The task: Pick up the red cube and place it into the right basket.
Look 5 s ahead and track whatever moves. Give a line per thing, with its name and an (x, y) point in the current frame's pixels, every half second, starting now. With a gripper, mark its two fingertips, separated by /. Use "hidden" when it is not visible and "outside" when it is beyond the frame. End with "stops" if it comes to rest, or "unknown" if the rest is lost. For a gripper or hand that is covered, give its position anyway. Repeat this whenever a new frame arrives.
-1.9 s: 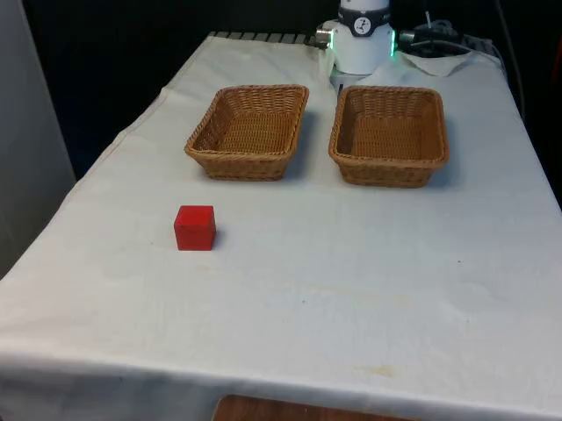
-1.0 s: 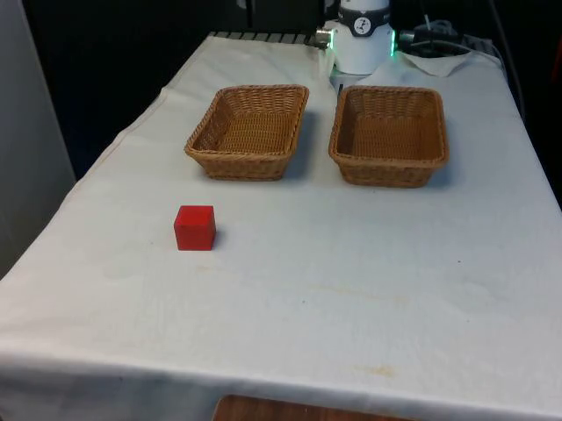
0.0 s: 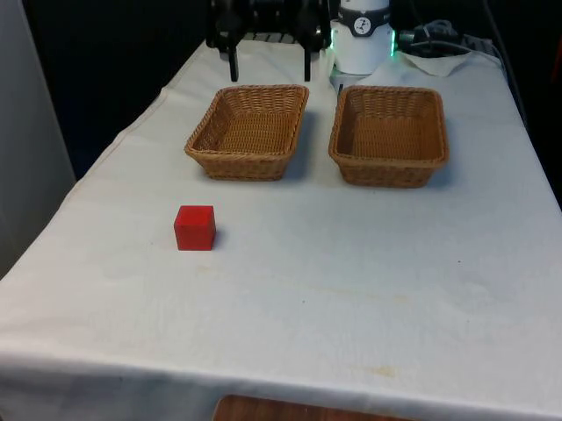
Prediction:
red cube: (195, 228) (195, 228) (195, 228) (195, 228) (195, 228) (195, 228) (195, 228) (195, 228) (197, 228) (199, 225) (197, 196)
black two-finger gripper: (234, 81)/(307, 81) (227, 107)/(299, 105) (210, 130)/(279, 128) (192, 153)/(260, 150) (175, 176)/(241, 173) (169, 195)/(233, 194) (162, 214)/(225, 216) (167, 224)/(228, 224) (178, 235)/(227, 235) (180, 233)/(221, 232) (178, 203)/(218, 202)

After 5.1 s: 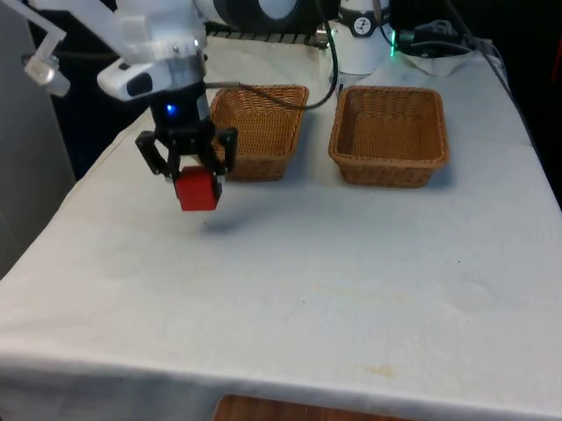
red cube: (197, 189) (195, 150) (197, 118) (203, 108) (210, 103) (217, 98) (232, 106) (248, 119) (255, 130) (262, 138) (263, 139)
black two-finger gripper: (177, 196)/(218, 195) (177, 158)/(217, 156) (178, 126)/(218, 123) (185, 115)/(224, 113) (192, 110)/(230, 108) (200, 105)/(236, 103) (215, 114)/(249, 112) (232, 127)/(265, 125) (237, 131)/(271, 130) (231, 127)/(279, 128) (242, 124)/(295, 123)

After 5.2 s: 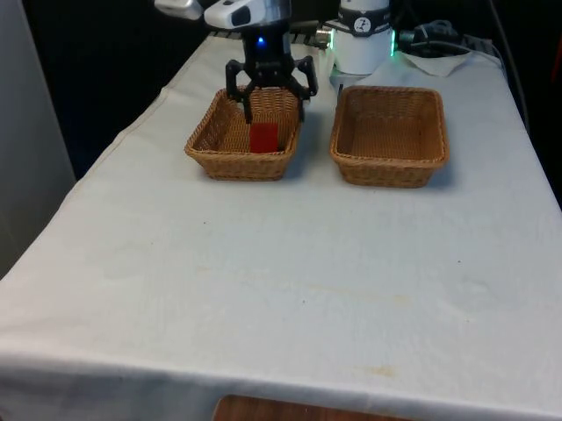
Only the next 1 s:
black two-finger gripper: (249, 123)/(302, 121) (278, 126)/(334, 125) (308, 131)/(366, 127)

